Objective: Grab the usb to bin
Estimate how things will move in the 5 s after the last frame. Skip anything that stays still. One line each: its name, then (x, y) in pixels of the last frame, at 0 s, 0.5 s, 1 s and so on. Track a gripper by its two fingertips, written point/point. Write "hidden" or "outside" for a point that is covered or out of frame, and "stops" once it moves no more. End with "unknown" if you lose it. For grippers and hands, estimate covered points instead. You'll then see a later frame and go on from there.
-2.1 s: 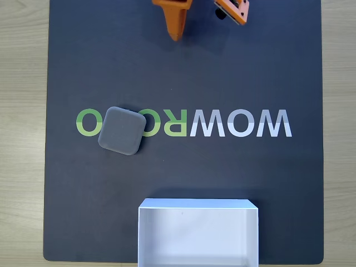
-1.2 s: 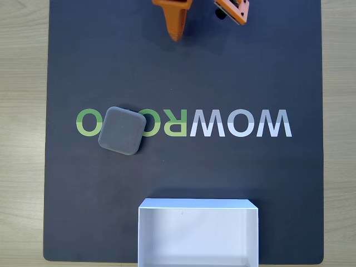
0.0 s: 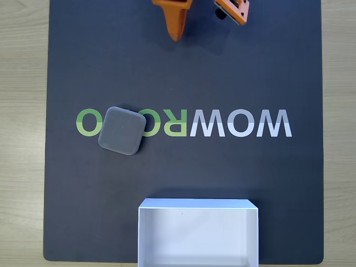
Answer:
gray rounded square USB case: (122, 131) (122, 131) (122, 131) (122, 131) (122, 131) (122, 131) (122, 131) (122, 131) (139, 137) (180, 151) (221, 166)
gripper: (176, 37)/(176, 36) (156, 47)/(156, 47) (112, 94)/(113, 93) (103, 142)/(104, 140) (118, 112)/(120, 83) (126, 97)/(132, 40) (129, 103)/(136, 50) (138, 109)/(142, 56) (138, 110)/(141, 80) (140, 128)/(142, 96) (217, 130)/(199, 94)

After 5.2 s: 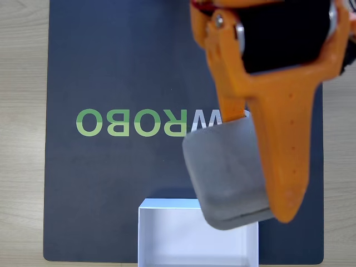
gray rounded square USB case: (237, 172) (225, 225) (201, 239) (189, 243) (193, 245) (198, 244) stops
gripper: (238, 139)/(214, 105) (227, 193)/(211, 159) (211, 225)/(201, 190) (199, 226)/(192, 192) (200, 229)/(191, 193) (201, 230)/(185, 180) (182, 215)/(176, 171) (193, 84)/(192, 82) (186, 36)/(186, 35) stops

